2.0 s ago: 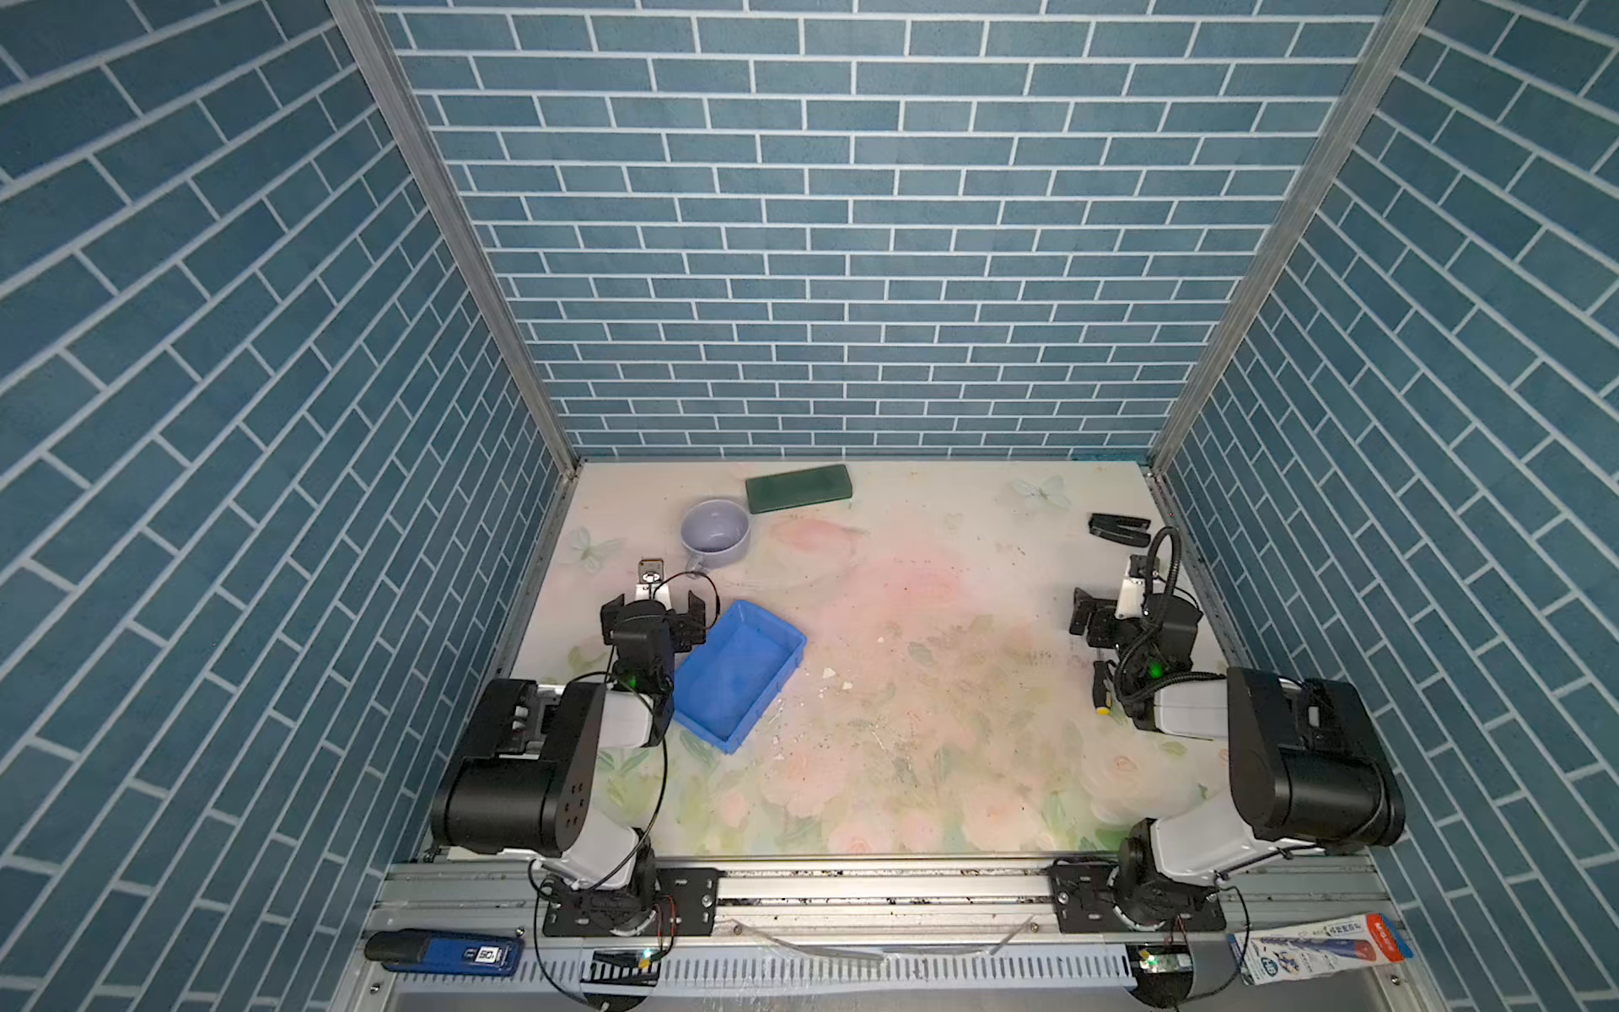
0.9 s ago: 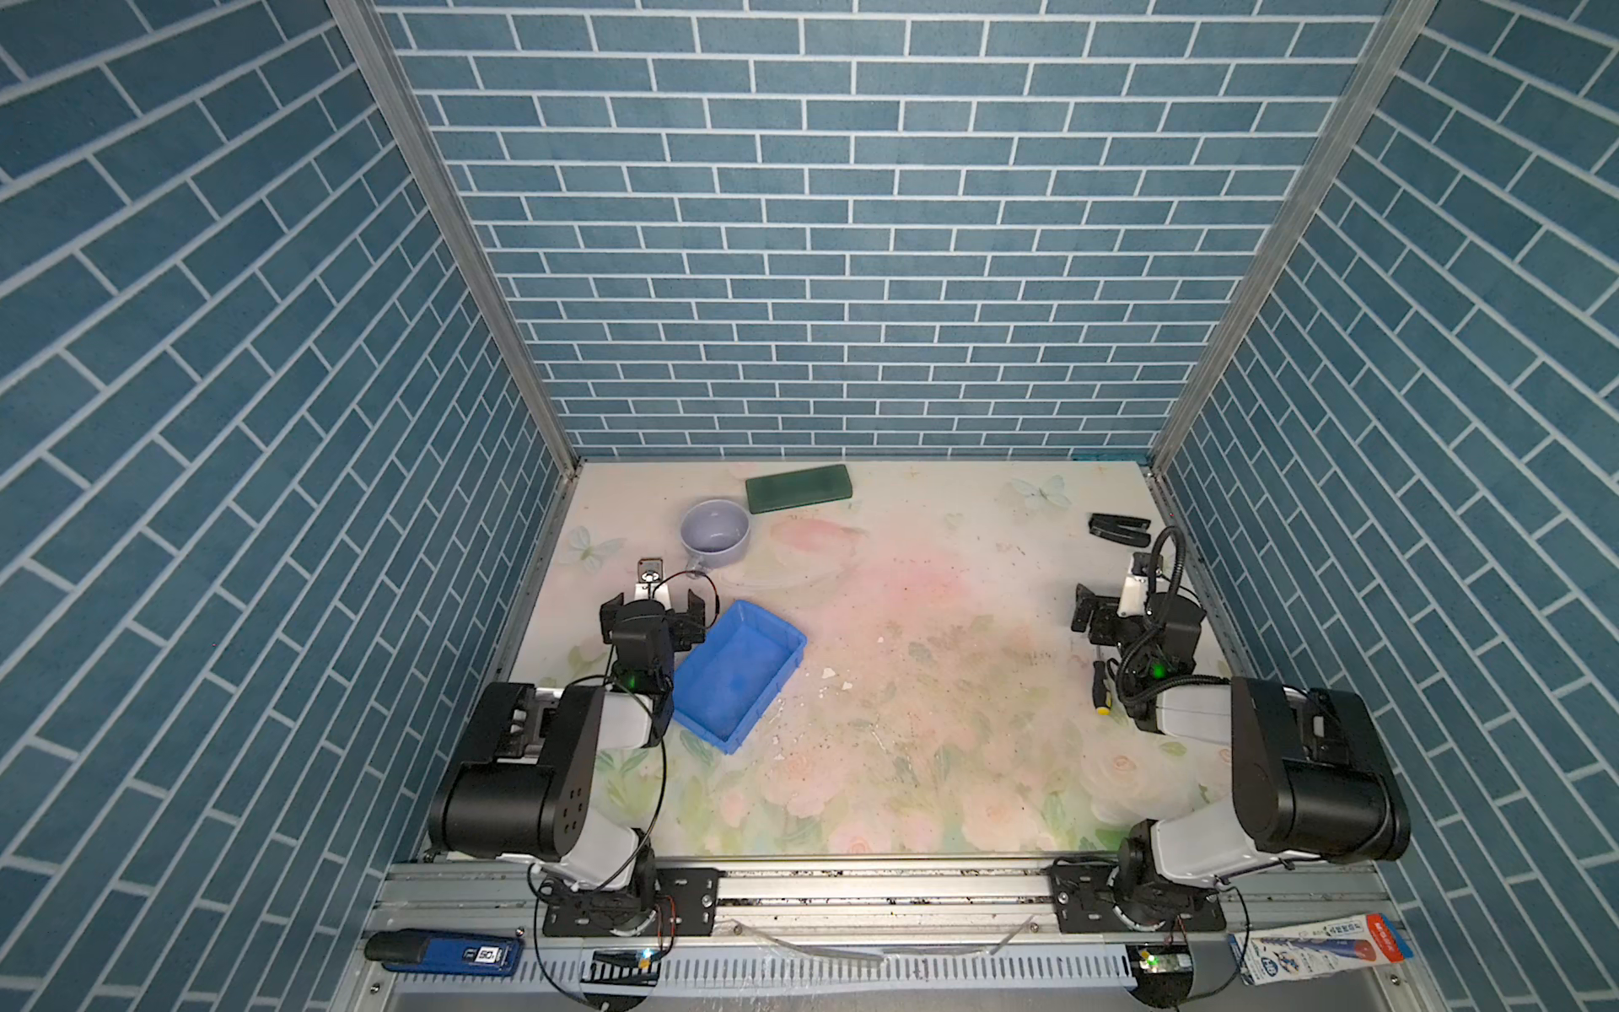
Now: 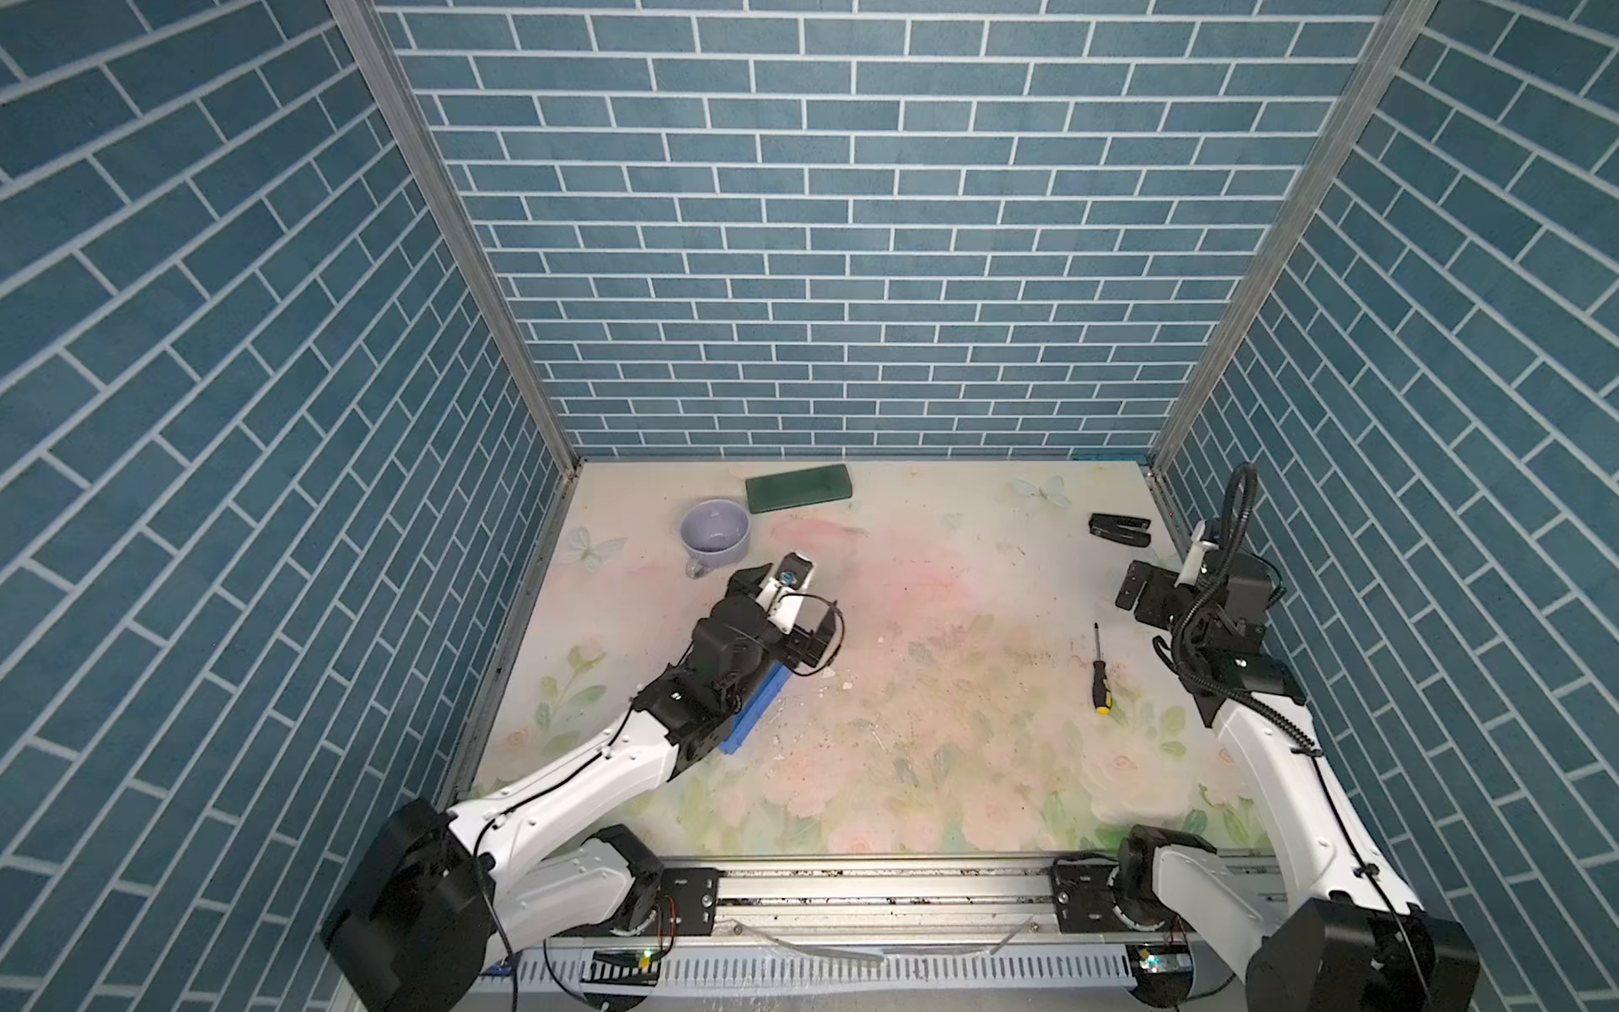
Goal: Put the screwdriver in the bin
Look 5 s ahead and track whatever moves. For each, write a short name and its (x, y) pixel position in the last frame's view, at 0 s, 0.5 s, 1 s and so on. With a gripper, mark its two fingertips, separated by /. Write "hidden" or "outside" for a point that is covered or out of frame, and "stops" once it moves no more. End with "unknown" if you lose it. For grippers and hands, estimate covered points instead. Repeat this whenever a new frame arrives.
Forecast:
black and yellow screwdriver: (1100, 673) (1100, 673) (1100, 673) (1100, 673) (1097, 667) (1100, 630) (1057, 566) (979, 534) (956, 535) stops
left gripper: (769, 564)/(835, 607) (911, 612)/(959, 676) (926, 612)/(971, 676) (926, 612)/(971, 675) (922, 610)/(970, 674) (921, 604)/(971, 658) (936, 557)/(979, 600) (928, 541)/(971, 562) (936, 545)/(971, 553) stops
right gripper: (1133, 562)/(1202, 577) (1095, 625)/(1146, 638) (1091, 646)/(1120, 653) (1096, 640)/(1110, 645) (1097, 640)/(1109, 643) (1102, 605)/(1112, 607) (1061, 535)/(1068, 541) (981, 501)/(984, 509) (956, 504)/(959, 512) stops

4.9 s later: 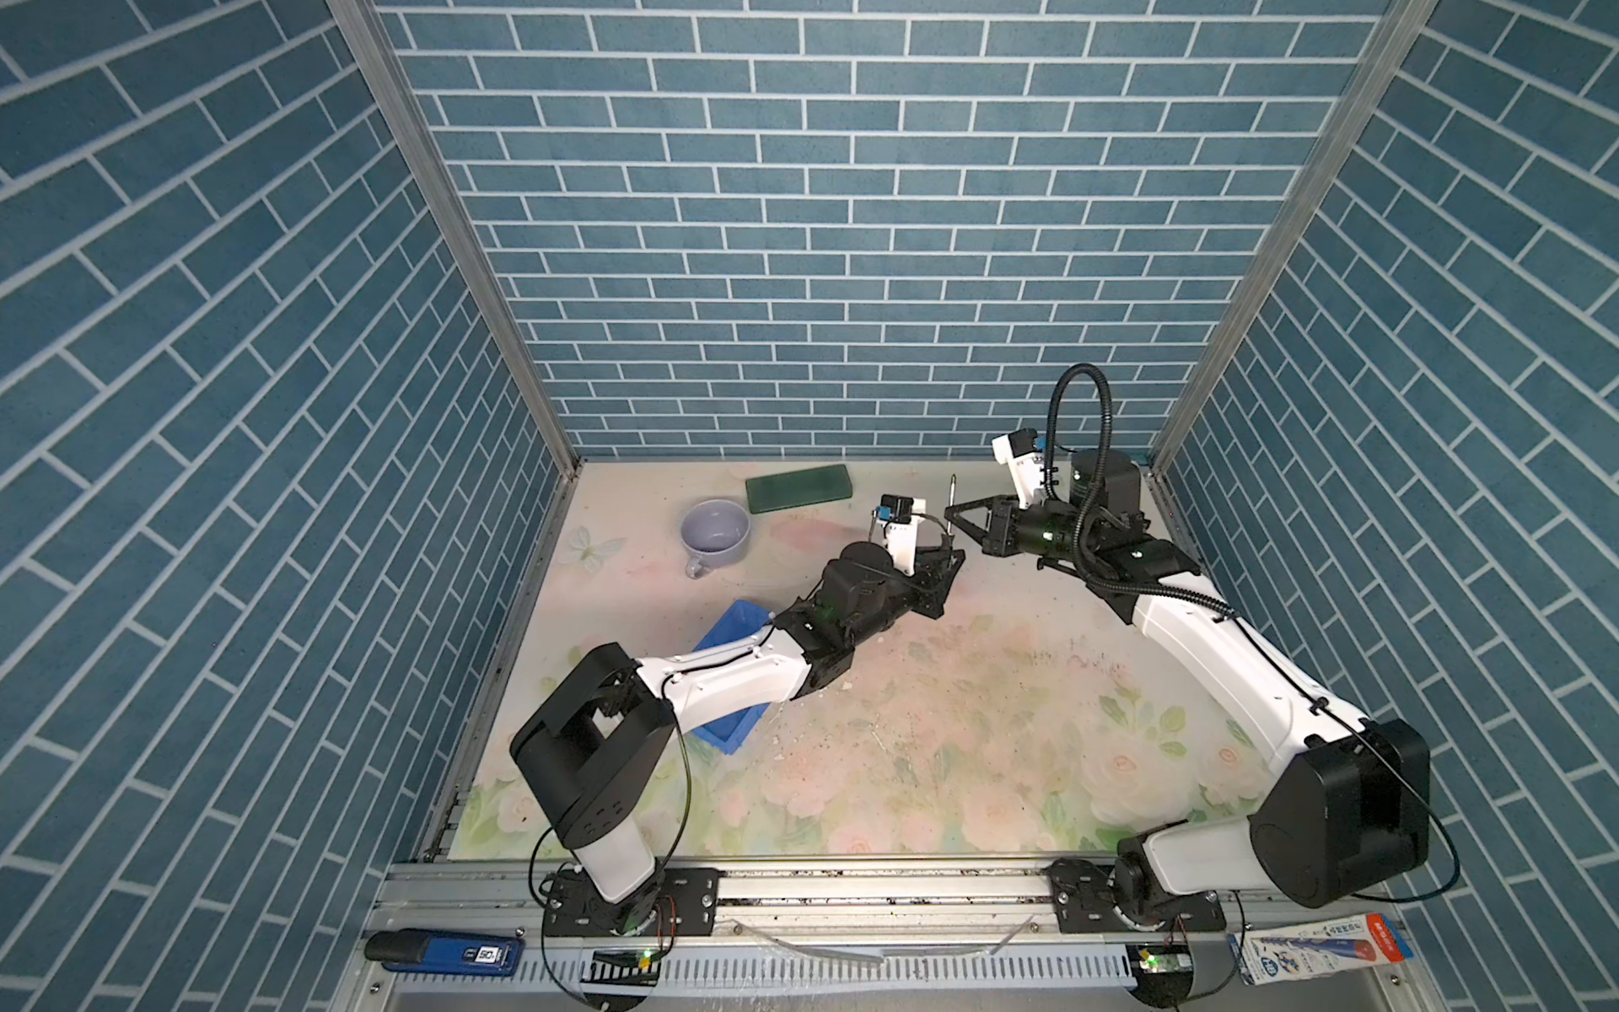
black and yellow screwdriver: (946, 539) (939, 536) (860, 536) (772, 570) (745, 635) (734, 668) stops
left gripper: (944, 549)/(961, 552) (936, 546)/(954, 549) (858, 546)/(875, 549) (763, 584)/(778, 589) (728, 651)/(741, 660) (717, 676)/(727, 687) (709, 680)/(721, 695) (704, 676)/(726, 703) (711, 642)/(753, 666) (662, 616)/(728, 633) (635, 608)/(710, 616)
right gripper: (946, 506)/(949, 514) (936, 503)/(939, 514) (936, 506)/(941, 519) (891, 546)/(858, 587) (864, 580)/(831, 632) (865, 582)/(832, 635) (867, 584)/(835, 635) (870, 580)/(837, 633) (937, 554)/(890, 589) (991, 558)/(1022, 562) (1063, 582)/(1130, 588)

